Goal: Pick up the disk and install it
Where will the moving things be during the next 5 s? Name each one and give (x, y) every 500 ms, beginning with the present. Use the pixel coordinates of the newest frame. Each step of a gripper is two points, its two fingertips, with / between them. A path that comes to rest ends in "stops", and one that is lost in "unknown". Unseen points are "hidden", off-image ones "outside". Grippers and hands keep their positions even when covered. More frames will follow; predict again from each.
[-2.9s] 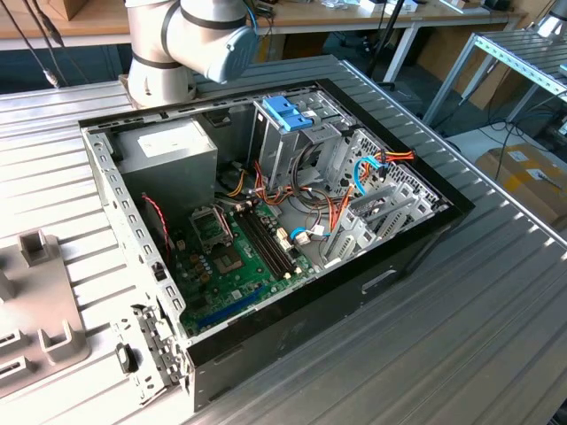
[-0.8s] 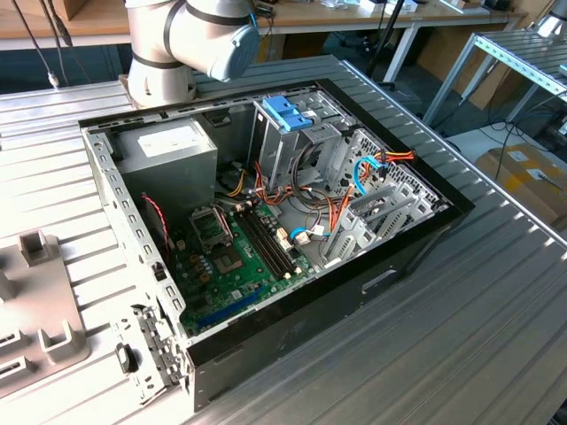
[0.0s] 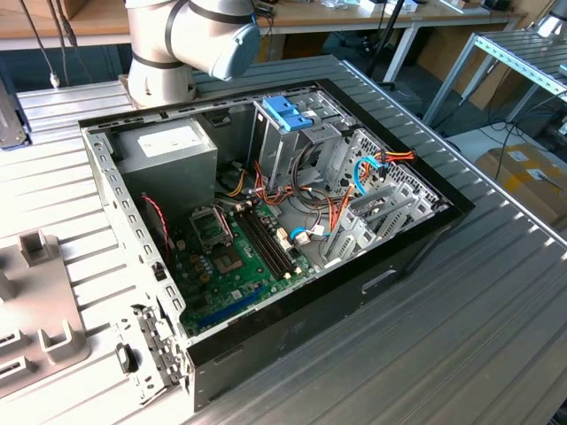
hard disk in blue caddy: (4, 108) (7, 95) (10, 82) (16, 73) (25, 71) (36, 69) (49, 68) (66, 66) (82, 65) (99, 63) (115, 62)
gripper: outside outside outside outside outside (10, 19)/(14, 32) (36, 17)/(42, 30) (58, 16)/(64, 28) (75, 15)/(82, 27) (89, 14)/(96, 26) (106, 13)/(114, 24)

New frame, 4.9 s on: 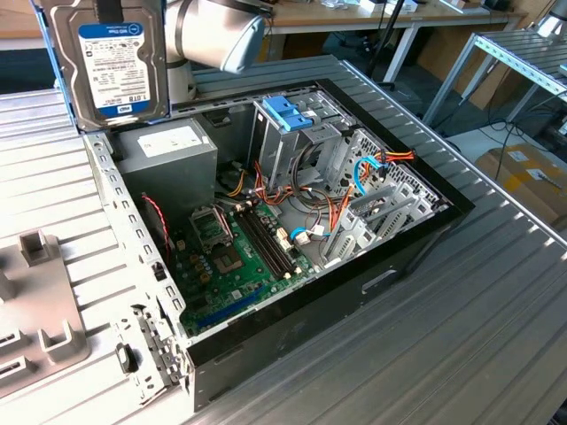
hard disk in blue caddy: (112, 62) (129, 60) (135, 60) (136, 60) (143, 59) (154, 58) (162, 57) (171, 56) (176, 56) (181, 55) (186, 55)
gripper: (102, 13)/(109, 25) (123, 12)/(131, 23) (130, 12)/(139, 23) (131, 12)/(139, 23) (139, 11)/(147, 22) (150, 11)/(159, 21) (158, 10)/(167, 21) (165, 10)/(174, 20) (173, 10)/(182, 20) (178, 10)/(187, 20) (182, 9)/(192, 19)

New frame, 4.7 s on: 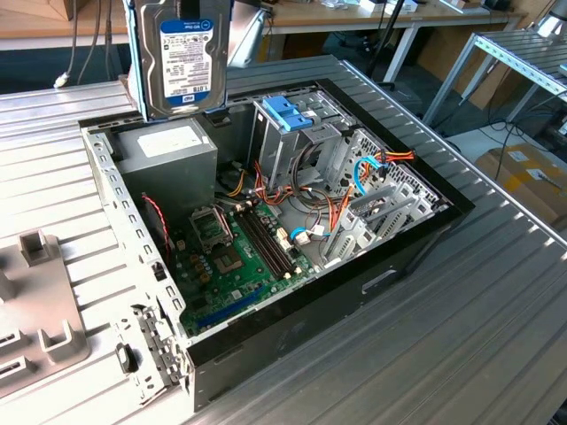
hard disk in blue caddy: (183, 55) (188, 54) (192, 54) (197, 53) (201, 53) (205, 53) (208, 52) (214, 51) (222, 51) (230, 50) (238, 49)
gripper: (180, 9)/(190, 19) (184, 9)/(193, 19) (188, 9)/(198, 19) (192, 9)/(202, 19) (198, 8)/(207, 18) (201, 8)/(211, 18) (206, 8)/(216, 17) (211, 7)/(221, 17) (220, 7)/(229, 16) (230, 6)/(240, 16) (238, 6)/(249, 15)

